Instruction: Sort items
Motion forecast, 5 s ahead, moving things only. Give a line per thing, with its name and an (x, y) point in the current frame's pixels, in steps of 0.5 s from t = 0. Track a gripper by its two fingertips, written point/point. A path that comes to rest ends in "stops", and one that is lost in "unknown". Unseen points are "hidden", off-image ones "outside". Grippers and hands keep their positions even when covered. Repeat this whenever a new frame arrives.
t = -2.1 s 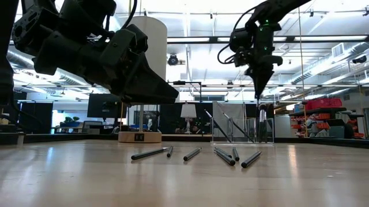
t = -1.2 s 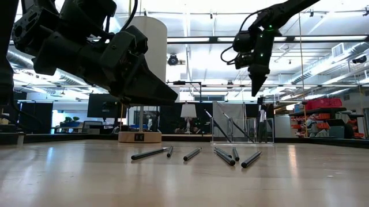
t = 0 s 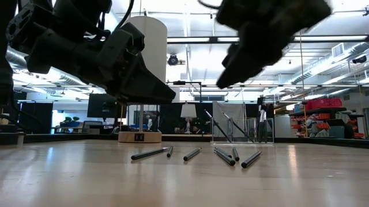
thin black makeup brush: (251, 159) (251, 159) (251, 159) (255, 159) (275, 160) (297, 159) (301, 159) (302, 159) (304, 158) (306, 154) (301, 117)
robot's left gripper: (172, 101)/(175, 95) (173, 102)/(176, 97) (172, 106)/(173, 101) (170, 109)/(170, 105) (168, 109)/(168, 105) (168, 109)/(168, 105) (168, 109)/(168, 105) (167, 109)/(167, 105) (167, 109)/(167, 105) (167, 109)/(167, 105) (171, 95)/(169, 91)
robot's right gripper: (221, 85)/(220, 87) (237, 92)/(237, 98) (261, 120)/(273, 128) (255, 141)/(265, 145) (249, 155)/(257, 157) (268, 158)/(272, 156) (267, 160)/(273, 157) (273, 171)/(281, 163) (280, 172)/(282, 170) (282, 169)/(283, 169) (262, 120)/(262, 120)

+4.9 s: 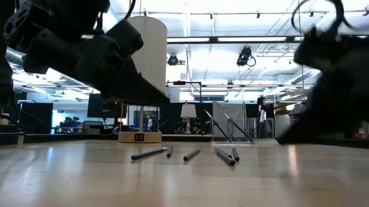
thin black makeup brush: (311, 143) (259, 16) (253, 10) (250, 13) (249, 18) (239, 40) (224, 73) (212, 95) (214, 109) (219, 116) (219, 121)
robot's left gripper: (169, 104)/(168, 100) (175, 54)/(166, 48) outside outside outside outside (214, 60)/(214, 60) (207, 77)/(207, 76) (210, 99)/(211, 99) (214, 99)/(214, 98) (214, 104)/(215, 103)
robot's right gripper: (277, 140)/(277, 140) outside outside outside outside (244, 39)/(242, 50) (302, 98)/(301, 103) (298, 115)/(298, 116) (293, 108)/(292, 110) stops

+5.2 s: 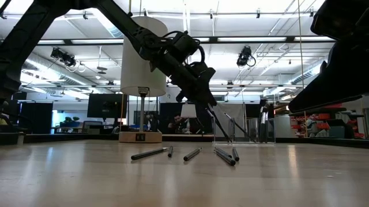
black makeup brush with silver ferrule: (235, 154) (235, 154) (235, 154) (235, 154) (235, 154) (235, 154) (235, 154) (252, 153) (280, 152) (296, 152) (296, 152)
robot's left gripper: (212, 105)/(216, 103) (211, 89)/(216, 86) (208, 96)/(210, 96) (207, 102)/(207, 102) (213, 81)/(214, 81) (192, 91)/(192, 91) (168, 111)/(168, 111) (170, 105)/(170, 105) stops
robot's right gripper: (292, 106)/(291, 109) (292, 106)/(291, 108) (290, 105)/(289, 107) (287, 104)/(287, 107) (285, 104)/(285, 107) (249, 132)/(256, 136) (227, 136)/(239, 139) (228, 156)/(239, 155) (239, 161)/(244, 158) (279, 129)/(276, 126) (299, 155)/(291, 151)

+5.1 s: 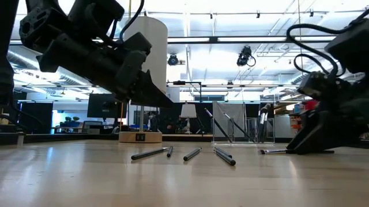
black makeup brush with silver ferrule: (296, 152) (297, 152) (301, 152) (300, 152) (297, 152) (295, 152) (294, 152) (294, 152) (294, 149) (282, 130) (258, 82)
robot's left gripper: (173, 105)/(174, 105) (177, 103)/(177, 103) (175, 101)/(175, 101) (174, 102)/(175, 102) (174, 102)/(175, 102) (174, 102)/(175, 102) (174, 102)/(174, 102) (174, 102)/(174, 102) (173, 101)/(173, 101) (173, 101)/(173, 101) (186, 72)/(186, 70)
robot's right gripper: (298, 158)/(290, 155) (294, 167)/(291, 165) (291, 164)/(291, 164) (275, 150)/(275, 150) (278, 156)/(275, 155) (290, 166)/(286, 164) (291, 167)/(289, 166) (289, 166)/(289, 166) (283, 159)/(283, 159) (267, 131)/(267, 131) (242, 75)/(242, 75)

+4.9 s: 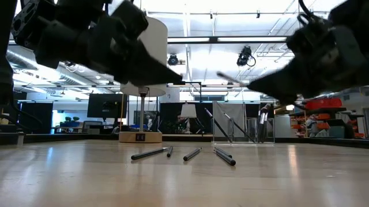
black makeup brush with silver ferrule: (263, 91) (237, 45) (227, 26) (228, 35) (229, 60) (223, 85) (227, 81) (236, 65) (240, 67) (239, 96) (240, 113)
robot's left gripper: (182, 80)/(182, 79) (198, 49)/(195, 34) (209, 9)/outside (209, 7)/(209, 5) (209, 43)/(209, 42) (209, 65)/(209, 63) (209, 60)/(210, 57) (191, 68)/(192, 60) (202, 92)/(205, 87) stops
robot's right gripper: (250, 86)/(250, 86) (221, 28)/(221, 28) (216, 17)/(216, 17) (216, 22)/(216, 23) (226, 78)/(224, 82) (205, 74)/(206, 76) (207, 84)/(208, 84) (235, 72)/(235, 72) (230, 55)/(231, 55) (228, 93)/(229, 93) (233, 110)/(233, 110)

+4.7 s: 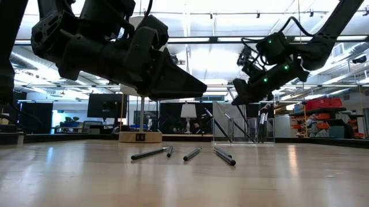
black makeup brush with silver ferrule: (238, 108) (242, 116) (243, 121) (242, 125) (242, 126) (242, 126) (242, 126) (242, 126) hidden hidden (242, 126)
black makeup brush: (225, 158) (225, 158) (225, 158) (225, 158) (225, 158) (225, 158) (225, 158) (225, 158) (224, 158) (215, 156) (205, 155)
black makeup brush: (223, 152) (223, 152) (223, 152) (223, 152) (223, 152) (223, 152) (223, 152) (223, 152) (225, 153) (236, 153) (247, 153)
robot's left gripper: (203, 93)/(206, 88) (203, 92)/(206, 87) (203, 92)/(206, 87) (203, 92)/(206, 87) (203, 92)/(206, 87) (193, 96)/(195, 93) (160, 100)/(161, 101) (159, 109)/(161, 111) (165, 110)/(167, 113) (171, 105)/(175, 106) (171, 105)/(175, 107)
robot's right gripper: (232, 104)/(232, 104) (236, 114)/(236, 114) (236, 118)/(237, 118) (234, 122)/(236, 122) (231, 95)/(236, 96) (222, 70)/(224, 73) (216, 123)/(221, 125) (212, 127)/(226, 130) (209, 149)/(222, 151) (226, 163)/(231, 161) (234, 151)/(241, 149)

